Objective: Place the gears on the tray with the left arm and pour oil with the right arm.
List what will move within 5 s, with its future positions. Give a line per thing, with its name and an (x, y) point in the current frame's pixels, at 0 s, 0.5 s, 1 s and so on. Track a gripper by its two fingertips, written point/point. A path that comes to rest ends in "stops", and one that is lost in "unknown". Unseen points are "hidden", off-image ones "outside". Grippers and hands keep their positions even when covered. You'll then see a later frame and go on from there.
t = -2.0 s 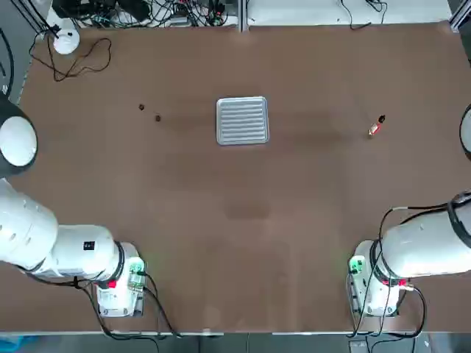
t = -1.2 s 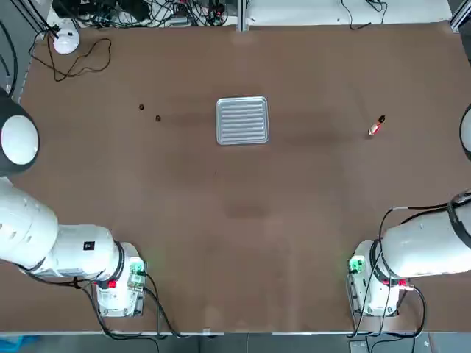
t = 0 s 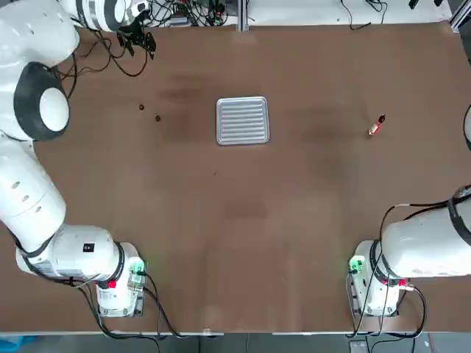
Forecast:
left gripper: (132, 56)/(152, 59) (140, 69)/(158, 74) (151, 86)/(169, 92) (157, 101)/(174, 107) (154, 110)/(171, 115) (147, 116)/(164, 121) (150, 118)/(166, 121) (152, 120)/(165, 122) (153, 121)/(163, 123) stops
right gripper: (411, 8)/(437, 5) (420, 25)/(435, 22) (418, 43)/(423, 45) (414, 58)/(419, 68) (408, 73)/(416, 89) (396, 91)/(404, 110) (387, 104)/(394, 124) (381, 114)/(387, 134) (378, 119)/(383, 140) (376, 121)/(380, 139) (373, 121)/(376, 138)

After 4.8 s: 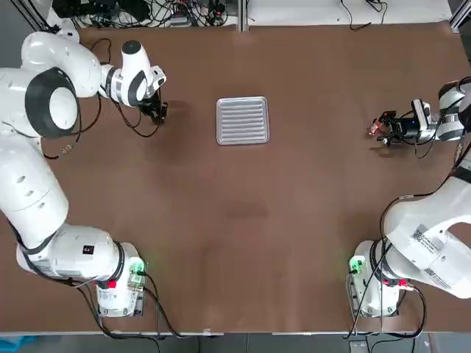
small dark gear: (158, 118) (158, 118) (156, 115) (180, 95) (208, 101) (223, 109) (233, 115) (235, 116) stops
small oil bottle with red label: (376, 126) (376, 126) (376, 126) (376, 126) (376, 126) (377, 126) (376, 122) (373, 113) (370, 104) (350, 93) (332, 85)
left gripper: (155, 121)/(161, 122) (155, 120)/(160, 121) (153, 115)/(158, 117) (178, 96)/(183, 96) (205, 102)/(210, 103) (220, 110)/(226, 111) (229, 115)/(236, 115) (227, 115)/(239, 113) (225, 115)/(242, 112) (200, 92)/(219, 91) (164, 75)/(184, 76)
right gripper: (374, 121)/(378, 139) (372, 121)/(375, 136) (372, 121)/(375, 135) (372, 122)/(374, 133) (372, 122)/(374, 132) (372, 122)/(374, 132) (371, 119)/(373, 128) (368, 110)/(369, 119) (364, 101)/(366, 110) (344, 89)/(346, 98) (327, 81)/(330, 89)

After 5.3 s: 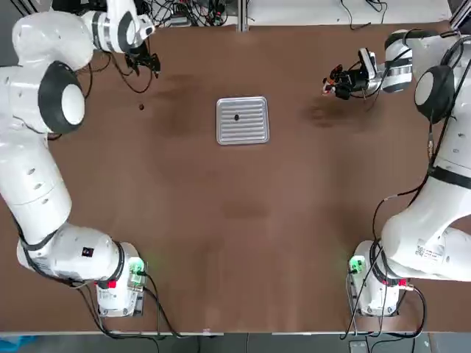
small dark gear: (141, 107) (141, 107) (141, 107) (141, 107) (141, 107) (141, 107) (142, 106) (153, 99) (194, 93) (224, 107) (229, 111)
small oil bottle with red label: (329, 84) (332, 79) (329, 82) (323, 90) (316, 99) (315, 94) (316, 93) (316, 91) (316, 87) stops
left gripper: (138, 75)/(157, 77) (129, 89)/(147, 91) (131, 97)/(147, 99) (133, 102)/(147, 104) (135, 107)/(147, 110) (139, 109)/(145, 110) (140, 107)/(145, 108) (151, 99)/(156, 100) (192, 94)/(197, 94) (221, 108)/(228, 108) (224, 112)/(238, 113)
right gripper: (324, 81)/(326, 88) (327, 75)/(329, 83) (324, 78)/(326, 86) (318, 86)/(319, 94) (311, 95)/(313, 103) (310, 91)/(311, 99) (311, 90)/(312, 97) (311, 88)/(313, 95) (311, 84)/(313, 92) stops

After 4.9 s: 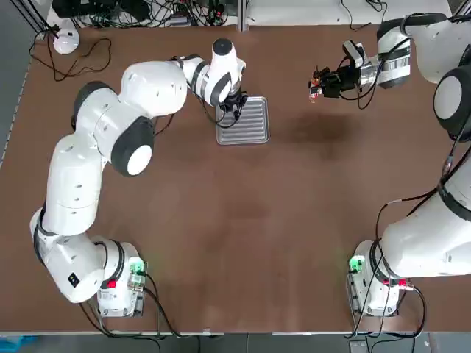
small oil bottle with red label: (314, 87) (314, 87) (304, 86) (292, 85) (277, 86) (267, 90) (260, 93) (256, 96) (250, 103) (247, 109) (245, 115)
left gripper: (224, 113)/(237, 114) (223, 111)/(241, 108) (218, 97)/(238, 93) (210, 80)/(230, 76) (182, 51)/(203, 50) (156, 31)/(177, 31) outside outside outside outside outside
right gripper: (309, 84)/(311, 91) (309, 84)/(311, 91) (299, 83)/(301, 90) (288, 82)/(289, 89) (273, 84)/(274, 89) (263, 89)/(263, 92) (255, 91)/(256, 96) (251, 93)/(253, 100) (246, 98)/(249, 107) (243, 104)/(247, 114) (241, 109)/(245, 120)

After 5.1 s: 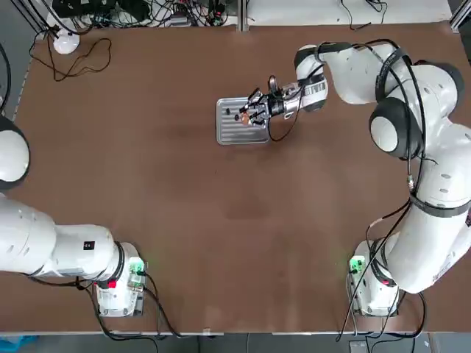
small oil bottle with red label: (244, 116) (244, 115) (265, 100) (300, 92) (327, 95) (347, 97) (358, 100) (361, 107) (363, 115) (365, 120) (364, 124)
right gripper: (241, 110)/(245, 121) (241, 109)/(245, 120) (260, 94)/(265, 105) (294, 88)/(298, 95) (323, 92)/(325, 98) (343, 96)/(344, 100) (353, 98)/(354, 103) (355, 105)/(357, 111) (358, 112)/(360, 119) (359, 117)/(361, 125) (358, 121)/(360, 129)

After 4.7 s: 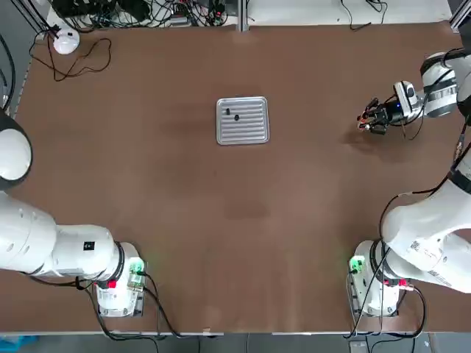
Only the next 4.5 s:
small oil bottle with red label: (364, 121) (363, 126) (362, 130) stops
right gripper: (358, 118)/(361, 126) (357, 123)/(360, 131) (356, 126)/(359, 135) (355, 125)/(358, 138) (358, 120)/(362, 139) (364, 114)/(369, 138) (375, 106)/(380, 130) (394, 93)/(402, 118) (402, 67)/(410, 90) (406, 34)/(414, 55)

